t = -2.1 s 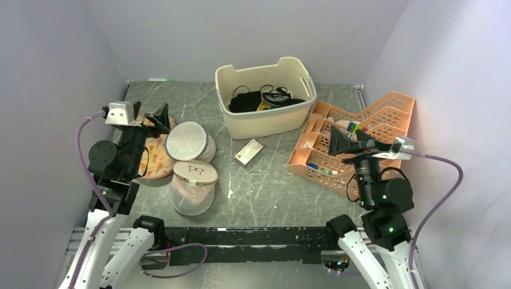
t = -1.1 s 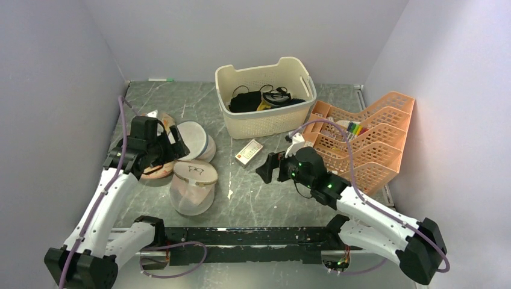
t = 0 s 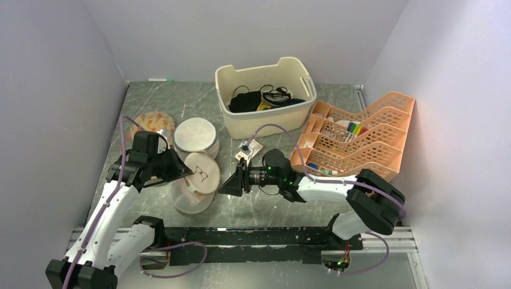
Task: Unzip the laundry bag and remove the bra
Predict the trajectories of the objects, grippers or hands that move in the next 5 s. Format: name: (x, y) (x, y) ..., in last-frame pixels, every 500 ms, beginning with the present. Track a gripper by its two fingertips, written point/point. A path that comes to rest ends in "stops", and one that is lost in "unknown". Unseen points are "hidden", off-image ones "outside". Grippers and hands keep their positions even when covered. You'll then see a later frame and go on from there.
beige-trimmed mesh laundry bag: (196, 184) (197, 184) (198, 184) (198, 184) (199, 184) (198, 184) (198, 184) (200, 185) (203, 186) (216, 188) (230, 191)
robot's left gripper: (191, 172)/(192, 172) (195, 173)/(195, 173) (197, 174)/(197, 174) (198, 174)/(198, 174) (200, 174)/(200, 174) (200, 174)/(200, 174) (200, 174)/(200, 174) (201, 174)/(201, 174) (200, 176)/(204, 173) (193, 165)/(209, 158) (230, 176)/(249, 180)
robot's right gripper: (219, 190)/(222, 185) (206, 198)/(208, 195) (207, 195)/(208, 193) (209, 199)/(211, 197) (206, 197)/(208, 195) (203, 196)/(204, 195) (204, 196)/(206, 195) (215, 191)/(215, 190) (236, 190)/(236, 189) (247, 180)/(248, 179) (252, 180)/(252, 180)

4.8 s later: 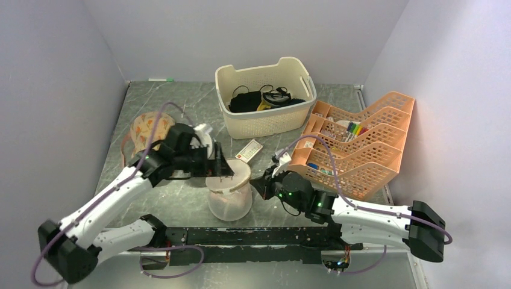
robot's left gripper: (215, 174)/(233, 173) (241, 181)/(253, 186) (245, 182)/(245, 182) (247, 180)/(247, 180) (233, 173)/(237, 174) (233, 175)/(247, 180) (242, 178)/(244, 179) (242, 177)/(242, 177) (241, 176)/(241, 176) (238, 172)/(251, 178) (246, 177)/(246, 177)
robot's right gripper: (251, 180)/(252, 179) (253, 179)/(253, 179) (255, 179)/(255, 178) (265, 172)/(266, 172) (254, 180)/(254, 179) (250, 184)/(250, 183) (251, 183)/(252, 182) (253, 178)/(254, 178) (258, 172)/(259, 172) (250, 178)/(251, 178) (251, 178)/(251, 177)

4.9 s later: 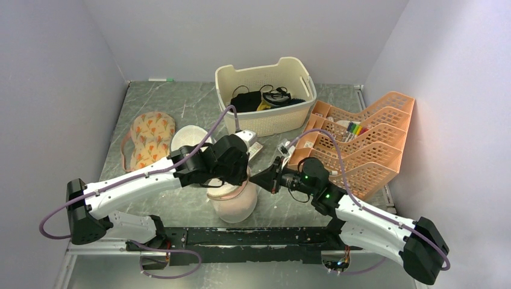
beige-trimmed mesh laundry bag: (232, 196) (235, 193) (239, 189) (241, 185) (243, 184) (246, 184) (246, 184) (248, 183) (251, 186) (253, 189) (251, 192)
pink bra: (236, 193) (237, 189) (238, 187) (240, 185) (243, 181) (249, 184) (242, 184) (246, 184) (252, 189) (249, 192) (246, 192)
robot's left gripper: (245, 177)/(246, 177) (244, 172)/(244, 172) (238, 170)/(244, 172) (239, 171)/(248, 175) (244, 171)/(244, 171) (238, 172)/(240, 172) (235, 169)/(248, 175) (241, 172)/(241, 172) (232, 171)/(236, 173) (226, 164)/(248, 175) (232, 167)/(251, 177)
robot's right gripper: (250, 178)/(251, 177) (254, 167)/(255, 167) (256, 167)/(257, 167) (253, 172)/(253, 171) (257, 165)/(258, 165) (259, 165)/(260, 165) (255, 172)/(256, 171) (258, 165)/(258, 165) (259, 165)/(259, 164) (259, 171)/(259, 170) (259, 173)/(259, 172)

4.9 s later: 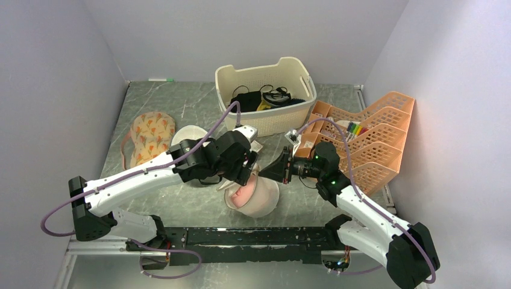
beige-trimmed mesh laundry bag: (251, 192) (253, 193) (251, 193) (248, 195) (241, 185) (239, 181) (239, 180) (235, 180) (231, 178) stops
pink bra: (246, 192) (247, 192) (250, 196) (250, 197) (244, 189) (247, 185) (253, 177) stops
robot's left gripper: (231, 166)/(250, 176) (239, 175)/(245, 179) (234, 178)/(234, 178) (232, 179)/(232, 179) (222, 166)/(222, 166) (216, 162)/(216, 162) (209, 169)/(209, 169) (204, 167)/(213, 169) (198, 158)/(222, 161) (227, 173)/(241, 174) (234, 181)/(244, 182)
robot's right gripper: (259, 173)/(259, 172) (260, 174)/(260, 174) (260, 166)/(260, 166) (256, 169)/(257, 168) (264, 160)/(276, 154) (243, 195)/(259, 186) (272, 167)/(276, 166) (271, 160)/(279, 157) (268, 164)/(286, 158) (267, 178)/(280, 174) (266, 177)/(279, 173)

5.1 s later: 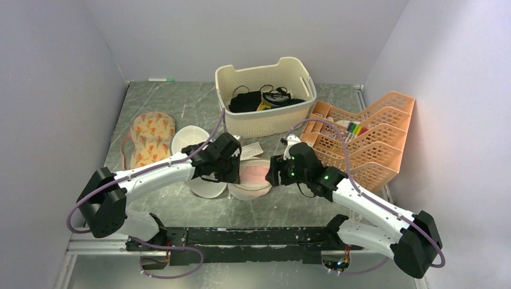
beige-trimmed mesh laundry bag: (232, 179) (236, 181) (246, 180) (246, 185) stops
pink bra: (254, 176) (254, 174) (252, 172) (255, 179) (256, 181) (256, 182) (256, 183) (256, 183) (256, 183) (255, 182) (258, 187)
robot's left gripper: (236, 182)/(240, 182) (239, 178)/(239, 178) (238, 188)/(239, 189) (228, 186)/(244, 191) (221, 162)/(244, 168) (226, 139)/(248, 148) (239, 161)/(253, 170) (245, 168)/(247, 170) (247, 171)/(247, 171) (248, 166)/(248, 166) (248, 166)/(248, 166)
robot's right gripper: (266, 177)/(279, 173) (271, 173)/(272, 173) (266, 164)/(267, 164) (270, 174)/(274, 172) (265, 166)/(278, 161) (260, 180)/(271, 174) (259, 175)/(268, 170) (261, 175)/(269, 171) (265, 172)/(269, 170) (260, 171)/(261, 171) (251, 162)/(252, 162)

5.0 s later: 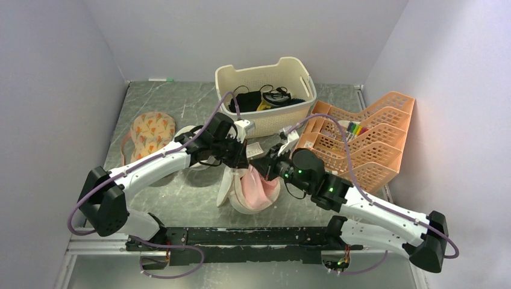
pink bra: (259, 188) (262, 176) (277, 164) (292, 165) (293, 158) (280, 134) (265, 91) (291, 72) (282, 74) (269, 88) (260, 97)
robot's left gripper: (248, 166)/(248, 166) (248, 166)/(248, 166) (248, 166)/(248, 166) (236, 151)/(251, 162) (217, 82)/(241, 88) (186, 93)/(212, 92) (182, 91)/(208, 89) (176, 90)/(203, 88) stops
robot's right gripper: (251, 160)/(251, 160) (261, 145)/(262, 145) (295, 129)/(295, 129) (303, 130)/(304, 130) (306, 129)/(307, 129) (281, 100)/(283, 100) (280, 54)/(282, 54) (306, 34)/(307, 34) (278, 53)/(279, 53) (229, 89)/(235, 86) (262, 76)/(279, 73)

